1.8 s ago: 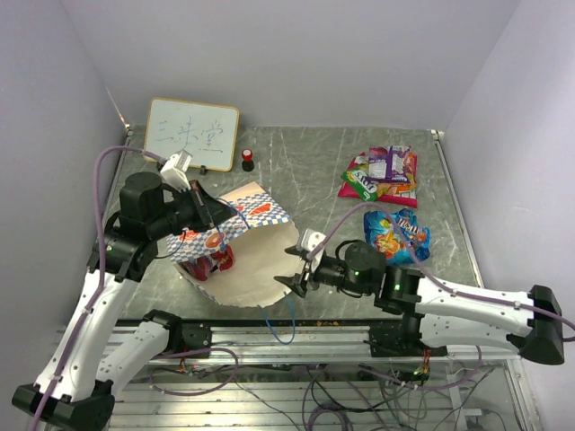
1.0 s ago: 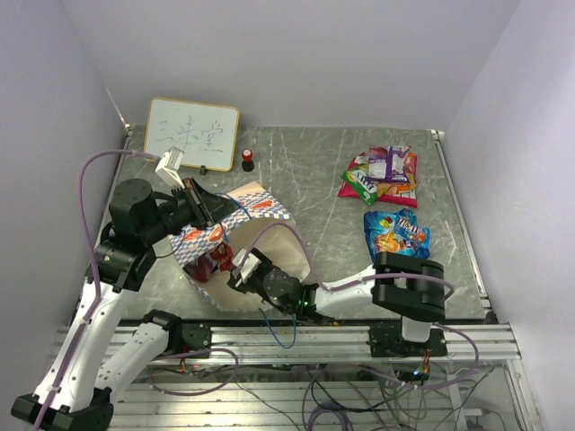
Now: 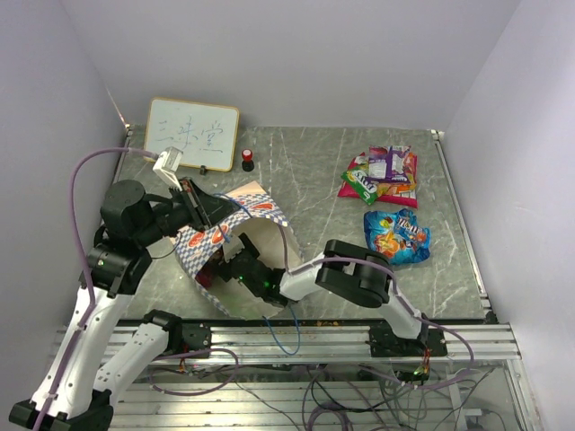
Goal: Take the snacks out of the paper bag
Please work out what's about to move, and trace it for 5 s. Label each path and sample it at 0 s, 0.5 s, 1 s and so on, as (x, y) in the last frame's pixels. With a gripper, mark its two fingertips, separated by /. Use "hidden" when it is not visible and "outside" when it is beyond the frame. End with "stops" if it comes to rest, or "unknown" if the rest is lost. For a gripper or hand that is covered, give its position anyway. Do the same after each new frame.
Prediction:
small red snack packet: (219, 258) (219, 256) (221, 255) (235, 262) (250, 260) (268, 247) (296, 233) (344, 206) (375, 199) (378, 212) (377, 215)
robot's left gripper: (238, 204)/(238, 204) (237, 207)/(237, 207) (233, 207)/(233, 207) (231, 206)/(231, 206) (229, 208)/(229, 208) (228, 223)/(228, 223) (224, 253)/(224, 253) (231, 231)/(231, 231) (236, 211)/(236, 211) (239, 212)/(239, 212) (241, 212)/(241, 212)
robot's right gripper: (219, 259)/(236, 244) (220, 254)/(228, 246) (232, 257)/(238, 250) (245, 262)/(250, 255) (249, 263)/(252, 255) (272, 247)/(276, 238) (281, 246)/(285, 237) (334, 191)/(342, 186) (382, 183)/(390, 183) (377, 203)/(385, 203) (378, 211)/(389, 211)

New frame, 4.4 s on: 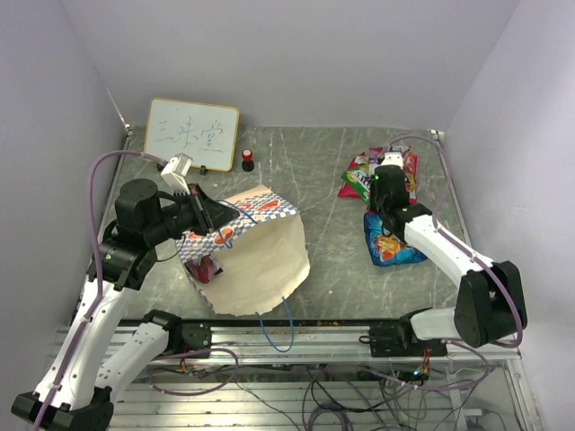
checkered paper bag: (246, 252) (246, 253) (246, 253) (242, 254) (235, 256) stops
purple and white snack pouch: (203, 268) (203, 268) (203, 268) (202, 265) (199, 260) (198, 259) (197, 259) (196, 259) (194, 259) (191, 260) (194, 256)
robot's left gripper: (238, 212)/(238, 212) (242, 212)/(242, 212) (240, 207)/(240, 207) (242, 206)/(242, 206) (241, 205)/(241, 205) (231, 193)/(231, 193) (229, 189)/(229, 189) (228, 192)/(228, 192) (227, 199)/(227, 199) (230, 202)/(230, 202) (231, 205)/(231, 205)
robot's right gripper: (377, 198)/(384, 198) (380, 211)/(387, 211) (371, 184)/(392, 183) (287, 232)/(300, 214) (252, 276)/(259, 251) (273, 260)/(283, 231) (242, 277)/(248, 247) (215, 282)/(219, 267) (197, 276)/(207, 258) (188, 271)/(207, 249) (199, 265)/(207, 257)

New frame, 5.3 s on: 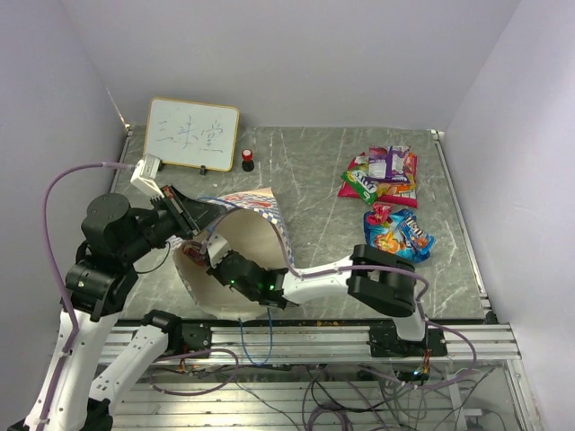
checkered paper bag: (233, 254) (234, 246) (231, 231) (228, 216) (224, 202) (224, 194) stops
purple and white snack pouch: (198, 252) (218, 256) (255, 207) (293, 157) (331, 136) (355, 144) (388, 144) (402, 149) (395, 160) (394, 163) (394, 164)
robot's left gripper: (225, 206)/(225, 206) (222, 199)/(222, 199) (218, 187)/(218, 187) (223, 175)/(223, 175) (202, 152)/(207, 149) (174, 154)/(202, 136) (164, 155)/(195, 140) (166, 167)/(198, 158) (170, 170)/(202, 162) (172, 172)/(203, 164) (176, 179)/(206, 170)
robot's right gripper: (209, 259)/(211, 257) (228, 259)/(229, 258) (254, 238)/(255, 237) (303, 174)/(304, 172) (344, 152)/(346, 151) (360, 154)/(361, 154) (393, 133)/(394, 132) (401, 144)/(402, 143) (391, 157)/(392, 157) (379, 170)/(390, 167) (357, 158)/(390, 149)

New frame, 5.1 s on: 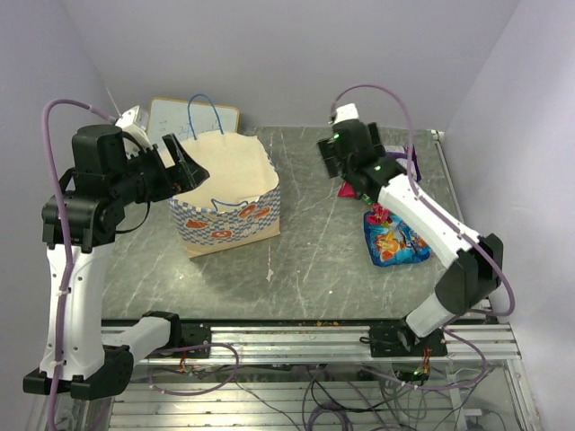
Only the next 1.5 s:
robot's left gripper: (178, 182)/(207, 172) (182, 159)/(210, 148) (127, 143)/(162, 133) (125, 134)/(161, 123)
robot's right gripper: (338, 161)/(372, 151) (361, 154)/(400, 153) (432, 141)/(466, 156) (413, 139)/(450, 157)

